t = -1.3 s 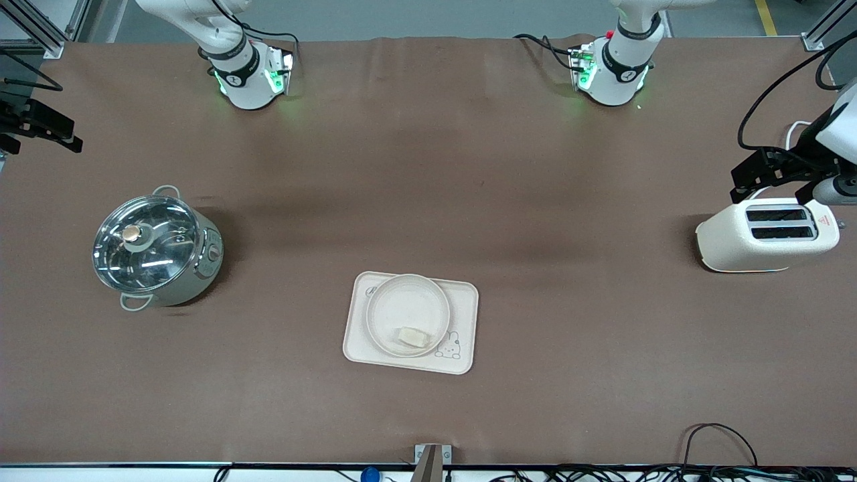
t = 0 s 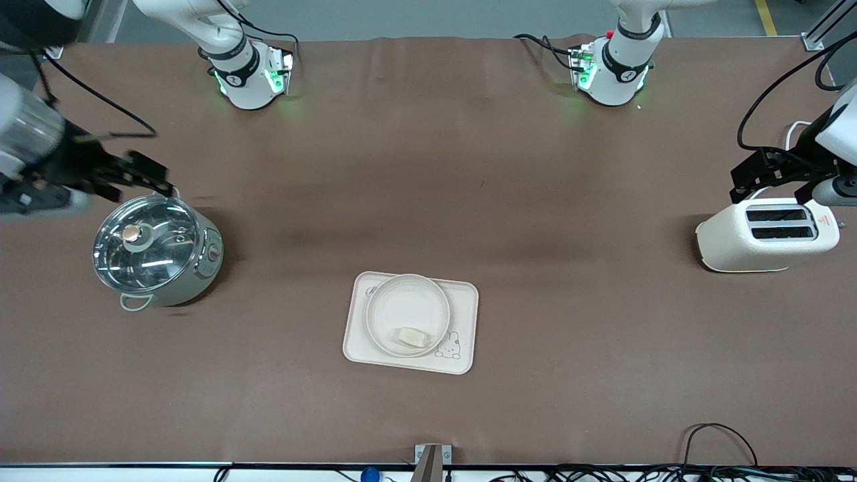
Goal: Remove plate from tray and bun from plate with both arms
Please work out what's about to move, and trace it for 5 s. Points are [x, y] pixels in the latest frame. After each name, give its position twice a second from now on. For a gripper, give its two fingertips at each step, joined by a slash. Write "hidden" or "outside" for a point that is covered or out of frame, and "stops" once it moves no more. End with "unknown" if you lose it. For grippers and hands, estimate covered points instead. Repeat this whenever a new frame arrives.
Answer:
round cream plate: [407, 315] [407, 315] [407, 315] [407, 315] [407, 315] [406, 318] [408, 308] [416, 267] [421, 236] stops
small pale bun: [414, 337] [414, 337] [414, 337] [414, 337] [414, 338] [412, 342] [414, 332] [424, 290] [429, 256] [428, 249] [428, 249]
robot's left gripper: [735, 199]/[795, 200] [735, 199]/[795, 200] [735, 199]/[795, 200] [734, 199]/[794, 200] [734, 199]/[794, 200] [734, 199]/[794, 200] [734, 199]/[794, 200] [734, 199]/[794, 199] [733, 197]/[793, 198] [723, 194]/[781, 194] [557, 239]/[603, 231]
robot's right gripper: [124, 199]/[173, 194] [260, 276]/[298, 271] [321, 292]/[354, 294] [344, 300]/[375, 304] [360, 309]/[378, 312] [371, 310]/[372, 310] [366, 309]/[368, 309] [373, 266]/[375, 266] [383, 230]/[384, 229] [379, 227]/[391, 226] [336, 215]/[368, 214]

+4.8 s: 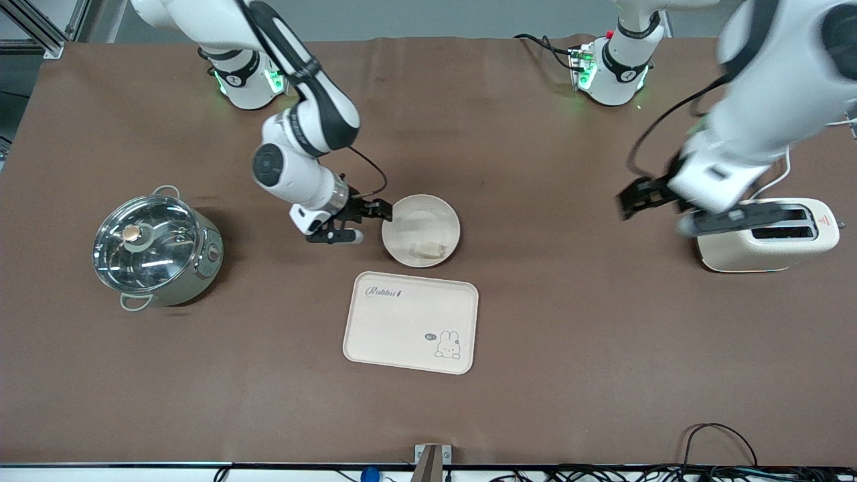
small pale bun: [428, 249] [428, 249] hidden hidden hidden hidden hidden hidden hidden [579, 278] [575, 282]
robot's left gripper: [630, 214]/[681, 208] [461, 264]/[500, 256] [416, 259]/[452, 256] [401, 247]/[435, 243] [404, 253]/[438, 250] [414, 256]/[428, 253] [441, 255]/[446, 254] [573, 282]/[578, 282] [590, 286]/[605, 287] [585, 297]/[622, 299] [638, 278]/[687, 278]
robot's right gripper: [363, 220]/[390, 218] [261, 211]/[296, 211] [112, 189]/[159, 189] outside/[60, 159] outside/[53, 154] [12, 144]/[72, 146] [33, 146]/[86, 146] [41, 149]/[96, 147] stops

